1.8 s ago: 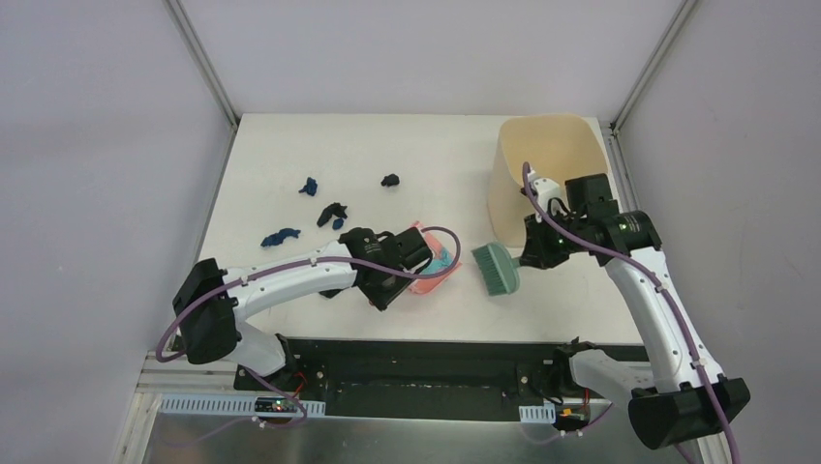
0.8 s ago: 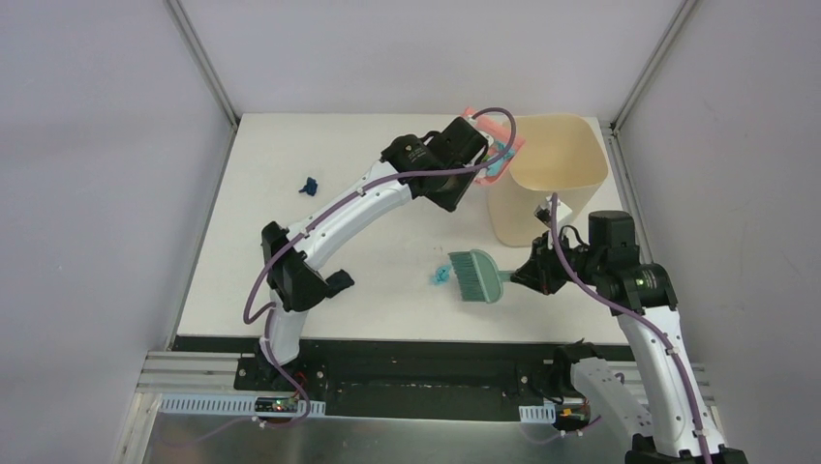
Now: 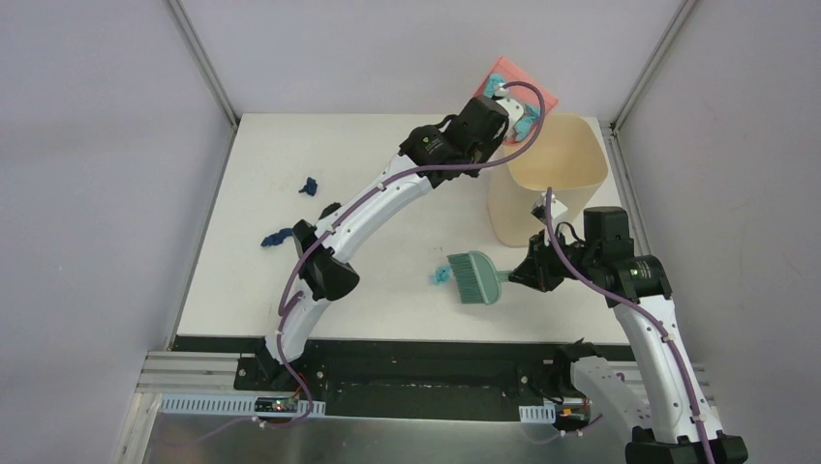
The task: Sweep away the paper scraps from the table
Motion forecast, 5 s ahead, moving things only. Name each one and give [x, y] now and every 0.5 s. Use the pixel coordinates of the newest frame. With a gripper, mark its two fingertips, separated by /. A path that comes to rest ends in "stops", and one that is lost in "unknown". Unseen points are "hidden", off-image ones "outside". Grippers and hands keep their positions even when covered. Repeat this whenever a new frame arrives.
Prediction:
pink dustpan: [513, 103] [540, 106] [549, 110] [553, 115] [534, 85] [441, 128] [338, 189] [303, 191] [289, 187] stops
green hand brush: [481, 277] [479, 279] [478, 283] [478, 285] [477, 279] [470, 262] [454, 241] [389, 212] [335, 186] [326, 189] [339, 202]
large light blue paper scrap: [521, 117] [557, 111] [557, 119] hidden hidden hidden hidden hidden hidden hidden hidden
robot's left gripper: [469, 152]/[476, 158] [486, 125]/[490, 133] [490, 114]/[490, 120] [494, 105]/[493, 111] [477, 92]/[478, 99] [371, 141]/[378, 147] [312, 243]/[320, 247] [292, 240]/[301, 241] stops
robot's right gripper: [511, 275]/[511, 275] [510, 277]/[511, 276] [509, 280]/[510, 279] [510, 282]/[510, 281] [510, 280]/[510, 280] [509, 270]/[510, 270] [485, 228]/[485, 228] [403, 198]/[403, 198] [347, 177]/[348, 177] [337, 182]/[338, 183] [356, 195]/[357, 195]

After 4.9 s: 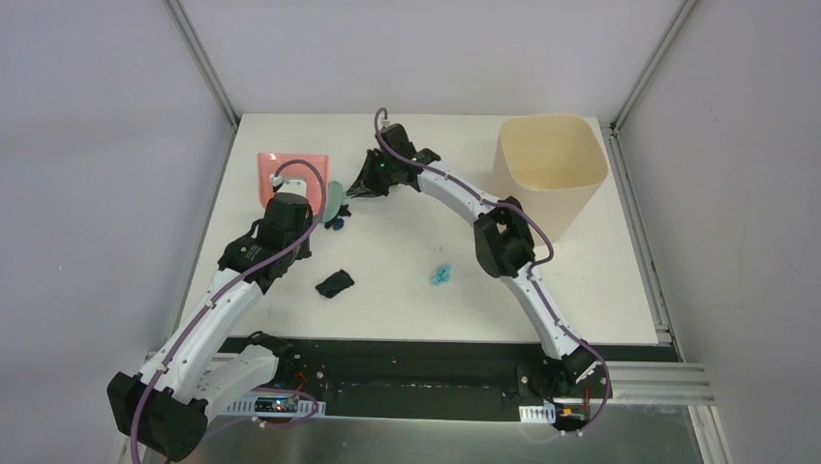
pink dustpan: [293, 188] [290, 187] [297, 188] [302, 190] [304, 191] [317, 195] [362, 214] [391, 248] [399, 280] [409, 292] [409, 290]
green hand brush: [333, 200] [382, 213] [416, 205] [418, 175] [404, 164] [391, 197] [431, 236] [469, 228] [474, 217] [482, 214] [484, 220]
dark blue paper scrap: hidden hidden hidden [392, 192] [393, 192] hidden hidden [467, 249] stops
curved black paper scrap: [336, 215] [388, 225] [418, 235] [419, 237] [420, 237] [421, 237] hidden [428, 259] stops
tiny dark blue paper scrap: [337, 223] [381, 235] [413, 243] [416, 245] [416, 245] [416, 245] hidden hidden hidden hidden hidden
small black paper scrap: hidden [390, 181] [389, 180] [389, 178] [389, 178] hidden hidden [443, 247] stops
robot's left gripper: [291, 239]/[299, 239] [289, 238]/[298, 238] [295, 239]/[303, 240] [298, 240]/[306, 241] [299, 241]/[307, 242] [307, 244]/[315, 245] [343, 259]/[350, 262] [349, 282]/[355, 286] [355, 309]/[362, 313] [361, 318]/[367, 323] [363, 311]/[368, 316]
robot's right gripper: [352, 194]/[353, 194] [404, 205]/[404, 206] [447, 196]/[448, 196] [438, 175]/[438, 175] [423, 163]/[423, 162] [409, 197]/[408, 196] [453, 234]/[453, 233] [488, 227]/[488, 226] [489, 216]/[490, 216] [498, 214]/[499, 213] [498, 218]/[499, 217]

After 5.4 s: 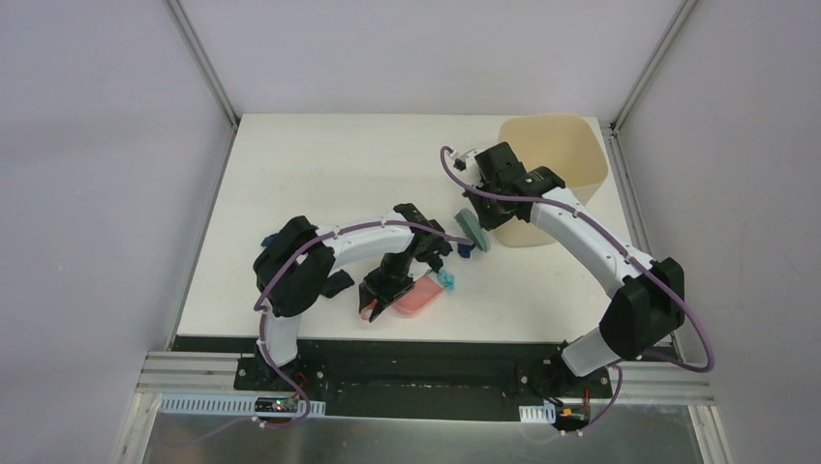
green hand brush: [475, 227] [448, 257] [449, 248] [467, 220] [484, 232] [470, 252] [466, 255] [465, 224] [442, 224] [441, 254] [444, 263]
small light blue paper scrap: [445, 278] [447, 279] [443, 274] [447, 274] [448, 278] [448, 282] [445, 284] [440, 286] [439, 287] [437, 292] [429, 294]
robot's left gripper: [364, 315]/[370, 320] [365, 311]/[371, 317] [363, 300]/[368, 306] [362, 298]/[367, 304] [369, 315]/[374, 321] [366, 327]/[371, 333] [373, 322]/[378, 328] [362, 328]/[368, 334] [362, 332]/[369, 337] [368, 328]/[374, 333] [369, 321]/[375, 326]
robot's right gripper: [483, 223]/[483, 223] [458, 242]/[459, 241] [464, 228]/[465, 228] [482, 206]/[483, 206] [500, 229]/[501, 229] [483, 244]/[484, 243] [481, 249]/[482, 248] [483, 215]/[484, 214] [454, 209]/[455, 209] [448, 239]/[449, 239] [455, 235]/[456, 234]

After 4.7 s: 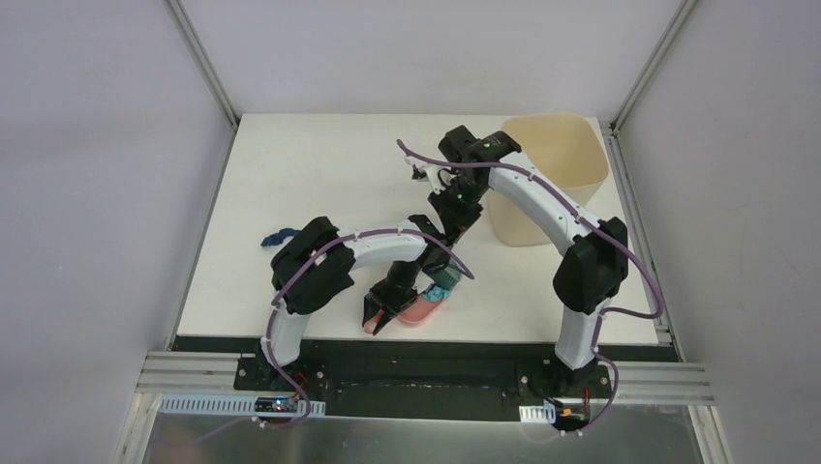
pink dustpan: [414, 302] [416, 294] [420, 284] [422, 270] [434, 226] [469, 167] [487, 128] [505, 98] [525, 101] [487, 133] [430, 239]
green hand brush: [444, 267] [444, 261] [447, 248] [464, 230] [497, 243] [493, 274] [472, 281] [471, 290] stops
small light blue paper scrap: [436, 294] [427, 292] [427, 286] [428, 273] [436, 234] [463, 189] [487, 158] [510, 130] [531, 133] [486, 162] [425, 253]
dark blue paper scrap: hidden hidden hidden hidden hidden [467, 178] [490, 147] [512, 120] [534, 123] [489, 153] [429, 245]
robot's left gripper: [369, 327]/[375, 332] [367, 319]/[373, 324] [373, 310]/[378, 316] [372, 303]/[378, 309] [381, 255]/[388, 260] [423, 213]/[430, 218] [450, 184]/[457, 189] [473, 149]/[480, 153] [492, 149]/[499, 154] [438, 173]/[446, 178] [378, 275]/[384, 280]
robot's right gripper: [450, 242]/[451, 242] [452, 232]/[453, 232] [464, 223]/[464, 223] [486, 205]/[487, 204] [525, 232]/[526, 232] [521, 264]/[522, 264] [504, 266]/[504, 266] [503, 277]/[503, 277] stops

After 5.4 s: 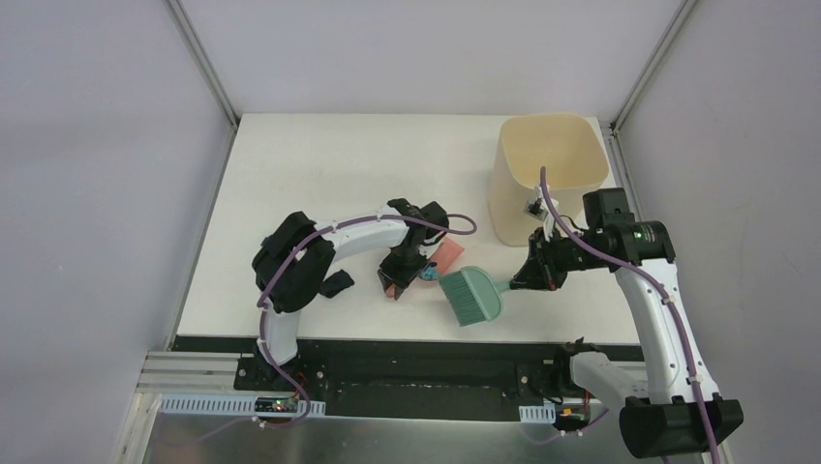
pink dustpan: [432, 259] [433, 261] [433, 260] [433, 260] [435, 258] [448, 202] [460, 165] [457, 159] [441, 157] [460, 136] [508, 116]
small light blue paper scrap: [428, 273] [433, 273] [435, 271] [434, 271] [437, 269] [455, 221] [474, 188] [474, 178] [460, 176] [468, 154] [514, 141]
dark blue paper scrap: [431, 265] [431, 266] [431, 265] [431, 265] [435, 262] hidden hidden hidden hidden [473, 145] [520, 131]
small black paper scrap: hidden hidden hidden hidden hidden hidden hidden hidden [467, 158] [484, 138] [531, 125]
robot's left gripper: [392, 293]/[398, 297] [382, 289]/[409, 307] [377, 288]/[404, 306] [390, 291]/[401, 299] [395, 288]/[402, 293] [405, 236]/[412, 242] [422, 202]/[429, 208] [425, 195]/[432, 201] [410, 201]/[418, 206] [423, 181]/[432, 186] [465, 157]/[473, 164]

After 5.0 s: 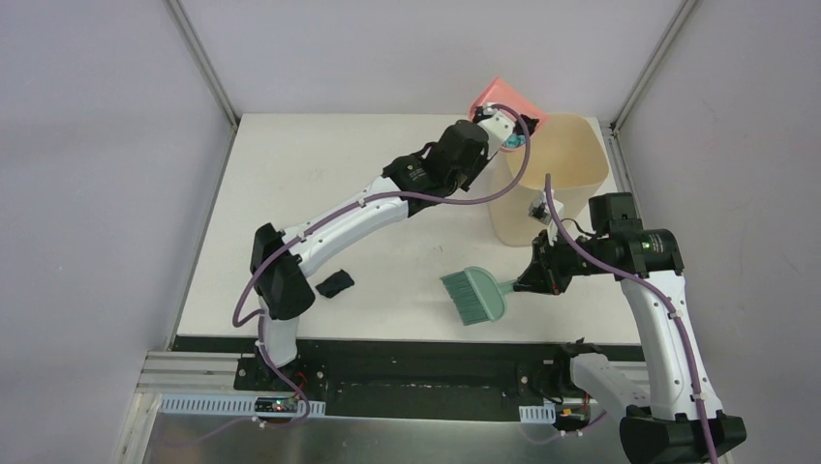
pink dustpan: [505, 117] [543, 111] [559, 109] [556, 104] [474, 52] [367, 111] [285, 161] [228, 179] [231, 183] [244, 182] [256, 183]
green hand brush: [478, 294] [478, 292] [477, 292] [477, 292] [476, 289] [457, 263] [389, 231] [315, 206] [293, 215] [318, 231] [404, 217]
dark blue paper scrap: [520, 131] [533, 137] [549, 156] hidden hidden hidden hidden hidden hidden hidden hidden
curved black paper scrap: [485, 114] [523, 111] hidden hidden hidden hidden hidden hidden hidden hidden hidden
small black paper scrap: [529, 124] [555, 131] hidden hidden hidden hidden hidden hidden hidden hidden hidden
long dark blue paper scrap: hidden [280, 237] [280, 237] [280, 237] hidden hidden hidden [280, 237] [290, 236] [319, 235] [407, 220]
robot's left gripper: [464, 158]/[471, 164] [493, 142]/[495, 150] [507, 127]/[506, 132] [504, 124]/[504, 129] [436, 102]/[442, 108] [339, 162]/[348, 166] [284, 231]/[293, 232] [233, 238]/[243, 234] [245, 236]/[255, 234] [254, 235]/[264, 233] [262, 235]/[271, 233]
robot's right gripper: [516, 285]/[516, 284] [515, 284]/[515, 283] [514, 284]/[515, 284] [515, 284]/[515, 284] [515, 282]/[515, 282] [495, 254]/[496, 254] [410, 227]/[411, 226] [336, 194]/[336, 194] [301, 213]/[302, 213] [338, 221]/[339, 221] [428, 209]/[428, 209]

